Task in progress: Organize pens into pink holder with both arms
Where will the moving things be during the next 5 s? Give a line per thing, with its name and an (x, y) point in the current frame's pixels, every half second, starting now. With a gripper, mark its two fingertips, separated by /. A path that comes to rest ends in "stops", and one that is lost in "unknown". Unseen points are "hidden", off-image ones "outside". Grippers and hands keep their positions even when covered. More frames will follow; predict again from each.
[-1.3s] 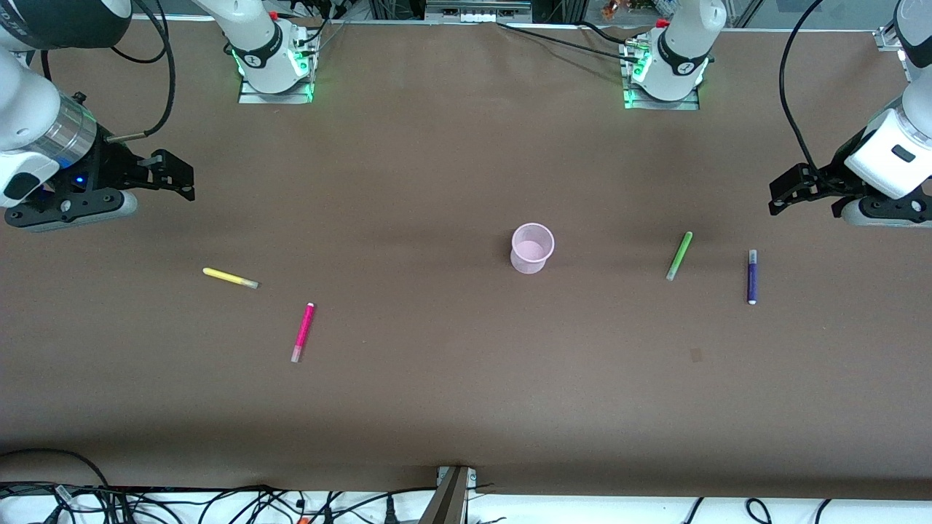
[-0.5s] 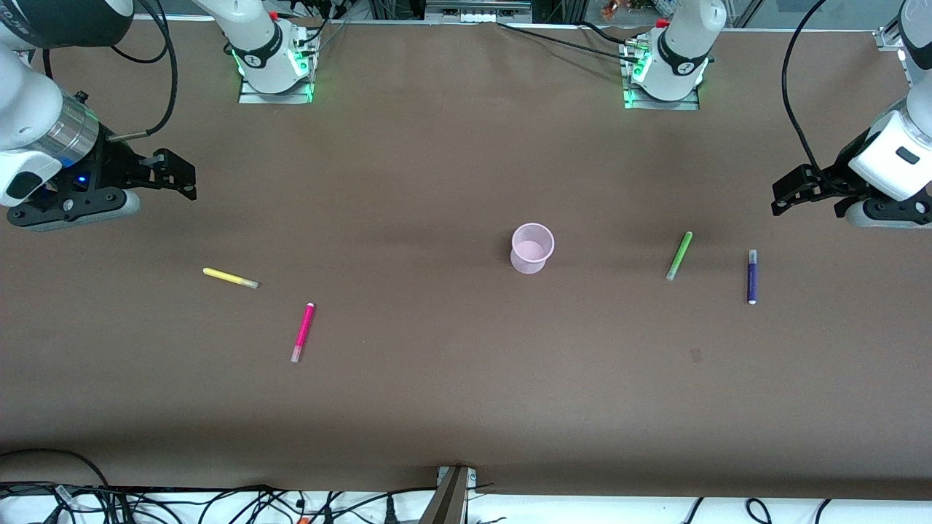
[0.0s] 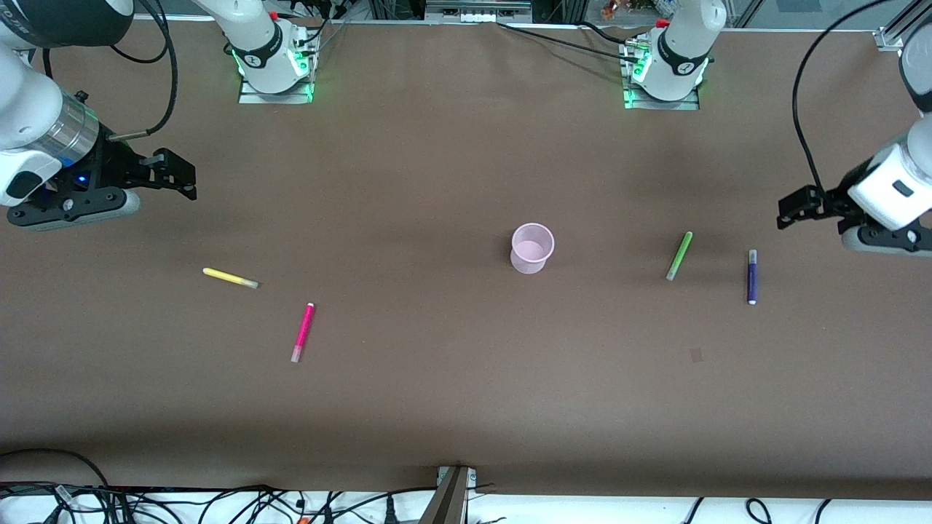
purple pen: (751, 277) (751, 277) (751, 277) (751, 277) (751, 277) (751, 277) (754, 277) (746, 277) (726, 271) (685, 262) (605, 266)
robot's left gripper: (781, 223)/(837, 228) (791, 247)/(840, 258) (750, 263)/(791, 275) (733, 278)/(772, 290) (740, 283)/(768, 290) (745, 289)/(761, 293) (749, 293)/(757, 295) (742, 292)/(749, 294) (745, 288)/(753, 291) (664, 273)/(671, 279) (591, 269)/(596, 276)
robot's right gripper: (133, 206)/(191, 196) (133, 206)/(191, 196) (133, 206)/(191, 196) (133, 206)/(191, 196) (133, 206)/(191, 196) (152, 222)/(207, 211) (207, 270)/(254, 261) (262, 294)/(303, 294) (281, 303)/(318, 307) (298, 304)/(316, 307) (302, 305)/(309, 306)

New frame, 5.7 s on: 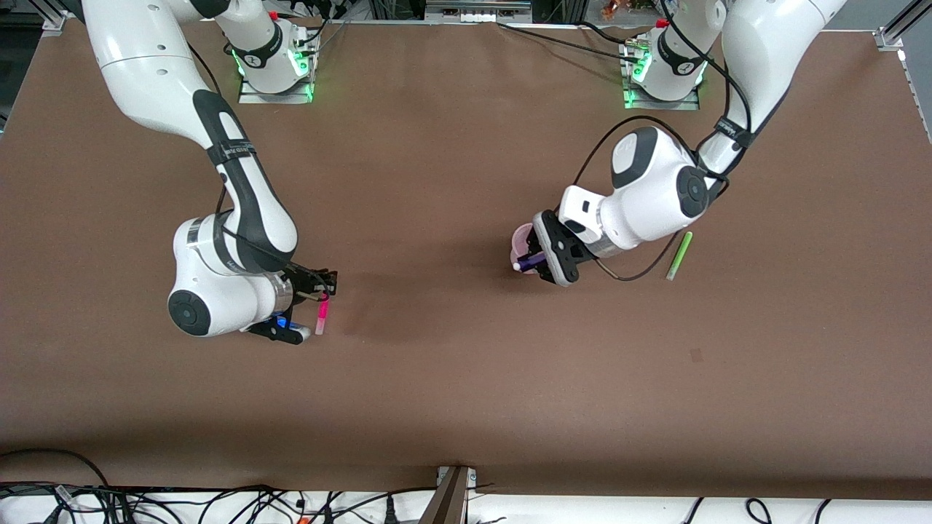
pink pen: (323, 309) (334, 296) (345, 283) (363, 268) (432, 254) (498, 244) (526, 241) (546, 239) (542, 244) (526, 254) (523, 253)
robot's left gripper: (521, 260)/(524, 268) (506, 247)/(509, 255) (500, 239)/(506, 255) (515, 213)/(530, 254) (616, 214)/(632, 255) (747, 228)/(776, 270) (806, 210)/(844, 252) (838, 214)/(891, 247) (840, 219)/(899, 239) (840, 192)/(905, 203) (819, 192)/(881, 201)
robot's right gripper: (326, 274)/(333, 275) (338, 256)/(344, 259) (353, 244)/(360, 248) (378, 229)/(384, 234) (441, 223)/(446, 230) (532, 218)/(536, 226) (580, 214)/(582, 222) (577, 218)/(578, 225) (574, 221)/(576, 231) (557, 220)/(564, 256) (505, 235)/(526, 270)

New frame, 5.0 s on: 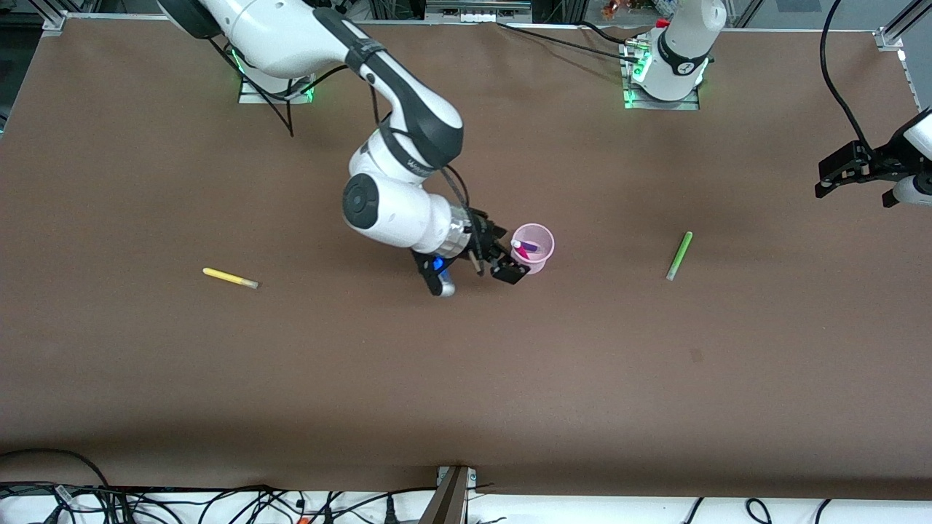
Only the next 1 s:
robot's right gripper: (503, 236)/(525, 270) (425, 242)/(459, 267) (317, 218)/(363, 225)

